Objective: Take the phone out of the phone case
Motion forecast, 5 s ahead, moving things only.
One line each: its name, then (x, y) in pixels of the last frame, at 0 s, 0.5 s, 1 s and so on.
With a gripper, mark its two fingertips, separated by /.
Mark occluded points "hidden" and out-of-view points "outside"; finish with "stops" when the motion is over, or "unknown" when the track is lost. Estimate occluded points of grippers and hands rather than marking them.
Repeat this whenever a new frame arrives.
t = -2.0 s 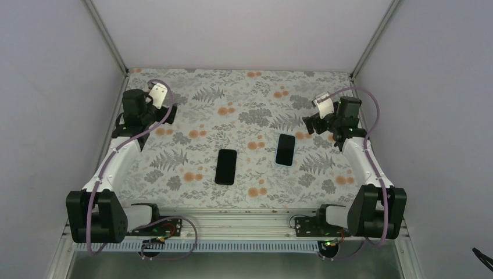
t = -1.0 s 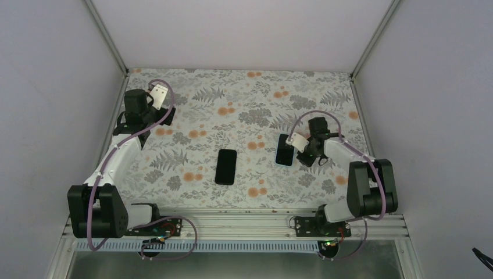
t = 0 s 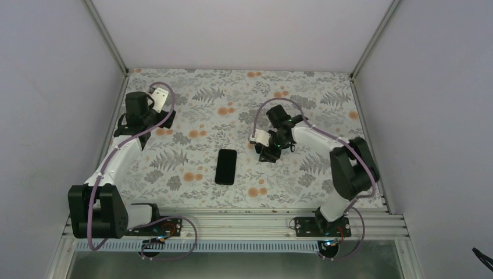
phone in light blue case: (272, 146) (272, 145) (271, 144) (271, 144) (271, 144) (270, 144) (270, 144) (270, 144) (270, 144) (258, 133) (246, 124)
robot's left gripper: (149, 100)/(173, 110) (147, 102)/(171, 111) (147, 104)/(170, 113) (147, 104)/(171, 114) (151, 105)/(174, 116) (162, 106)/(183, 120) (163, 109)/(183, 122) (165, 112)/(184, 126) (181, 108)/(196, 124) (218, 105)/(225, 115) (223, 110)/(229, 113)
robot's right gripper: (260, 161)/(263, 147) (277, 150)/(276, 129) (278, 150)/(273, 131) (279, 152)/(274, 133) (281, 155)/(276, 136) (277, 155)/(272, 135) (275, 153)/(270, 134) (275, 153)/(271, 137) (274, 152)/(272, 137) (260, 140)/(260, 122) (246, 130)/(246, 112)

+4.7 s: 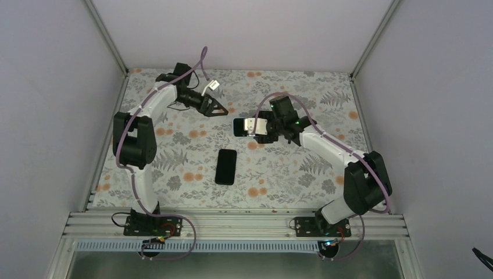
phone in light blue case: (252, 127) (241, 120) (234, 116) (232, 118) (226, 125) (227, 133) (230, 136) (231, 137) (230, 147) (230, 154) (235, 145)
robot's left gripper: (222, 108)/(228, 113) (224, 111)/(228, 114) (225, 114)/(226, 114) (225, 114)/(225, 115) (211, 120)/(212, 122) (218, 134)/(218, 136) (220, 133)/(220, 136) (221, 135)/(222, 137) (224, 158)/(225, 160) (221, 148)/(221, 151) (227, 141)/(227, 143)
robot's right gripper: (254, 136)/(254, 118) (240, 126)/(240, 109) (237, 124)/(237, 106) (238, 129)/(237, 105) (255, 136)/(255, 111) (249, 138)/(248, 118) (248, 139)/(247, 121) (249, 139)/(247, 121) (252, 125)/(250, 108) (261, 139)/(259, 121) (256, 145)/(254, 126)

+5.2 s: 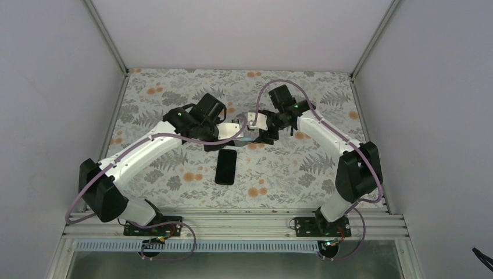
robot's right gripper: (254, 142)/(253, 123) (253, 140)/(252, 121) (249, 121)/(249, 103) (257, 139)/(257, 119) (254, 137)/(254, 118) (253, 135)/(254, 115) (253, 135)/(254, 116) (253, 135)/(254, 116) (253, 135)/(253, 116) (252, 132)/(253, 113) (252, 130)/(253, 111)

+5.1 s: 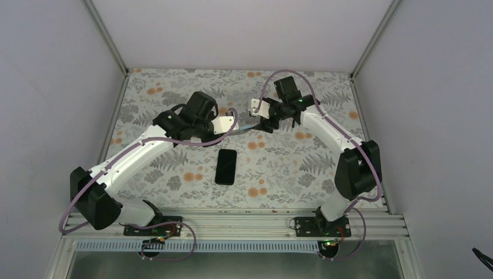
phone in light blue case: (235, 132) (236, 128) (239, 125) (240, 121) (241, 122) (241, 123) (241, 123) (248, 127) (248, 129) (243, 128) (243, 128)
robot's left gripper: (225, 131)/(226, 134) (227, 128)/(227, 130) (230, 125)/(231, 128) (229, 122)/(229, 124) (229, 123)/(230, 125) (229, 124)/(230, 126) (230, 123)/(230, 125) (238, 126)/(238, 129) (230, 127)/(231, 129) stops
robot's right gripper: (252, 128)/(254, 109) (243, 123)/(244, 103) (246, 120)/(247, 100) (262, 126)/(264, 107) (261, 123)/(262, 105) (260, 121)/(262, 102) (260, 119)/(262, 101) (258, 111)/(261, 93) (266, 116)/(270, 97) (268, 126)/(270, 108) (266, 127)/(268, 109)

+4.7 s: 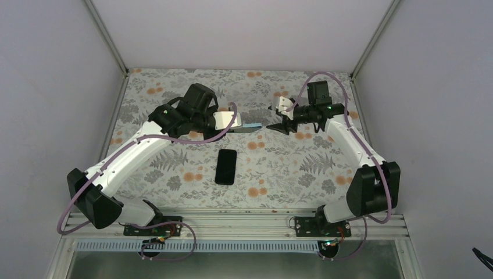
phone in light blue case: (243, 128) (244, 128) (244, 128) (244, 128) (243, 129) (242, 129) (239, 127) (236, 126) (234, 129) (232, 126) (230, 124)
robot's left gripper: (231, 126)/(231, 129) (232, 126)/(232, 129) (232, 126)/(233, 129) (232, 126)/(232, 129) (232, 127)/(232, 130) (231, 127)/(231, 130) (227, 126)/(228, 128) (226, 124)/(226, 127) (224, 123)/(225, 126) (218, 124)/(219, 127) (222, 105)/(225, 116)
robot's right gripper: (267, 127)/(269, 109) (265, 127)/(267, 109) (264, 126)/(266, 109) (264, 127)/(265, 109) (262, 127)/(264, 109) (258, 122)/(259, 105) (244, 125)/(243, 111) (238, 128)/(234, 118) (236, 128)/(232, 119) (229, 128)/(229, 127) (229, 124)/(229, 123)

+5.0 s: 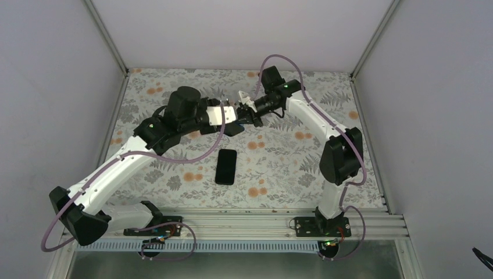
phone in light blue case: (230, 124) (237, 104) (246, 65) (254, 56) stops
robot's left gripper: (223, 102)/(226, 113) (210, 69)/(224, 89) (228, 75)/(244, 94) (249, 72)/(264, 90) (248, 68)/(265, 85) (247, 66)/(265, 82) (246, 57)/(265, 72) (247, 65)/(265, 80) (246, 64)/(264, 79) (247, 64)/(266, 79) (246, 61)/(263, 75)
robot's right gripper: (229, 124)/(229, 122) (241, 104)/(241, 103) (253, 68)/(254, 68) (259, 61)/(260, 61) (263, 58)/(264, 58) (262, 59)/(263, 59) (261, 63)/(262, 63) stops

